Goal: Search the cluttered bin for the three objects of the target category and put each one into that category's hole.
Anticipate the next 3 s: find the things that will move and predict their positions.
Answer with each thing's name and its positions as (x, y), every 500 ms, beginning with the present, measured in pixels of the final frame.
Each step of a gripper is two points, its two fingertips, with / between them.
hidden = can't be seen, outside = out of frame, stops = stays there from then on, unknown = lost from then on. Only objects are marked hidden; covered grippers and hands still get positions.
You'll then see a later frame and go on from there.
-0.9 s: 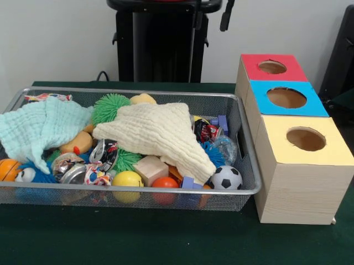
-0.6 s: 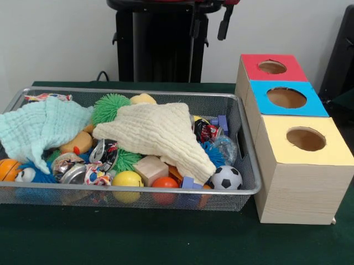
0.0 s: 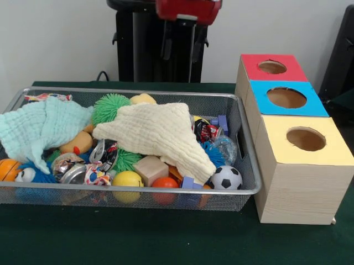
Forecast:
gripper: (179, 65)/(157, 63) (152, 87)/(128, 85) (137, 111)/(112, 110) (129, 145)/(102, 144) (120, 166)/(93, 165) (114, 171)/(88, 171) (110, 175)/(86, 175)

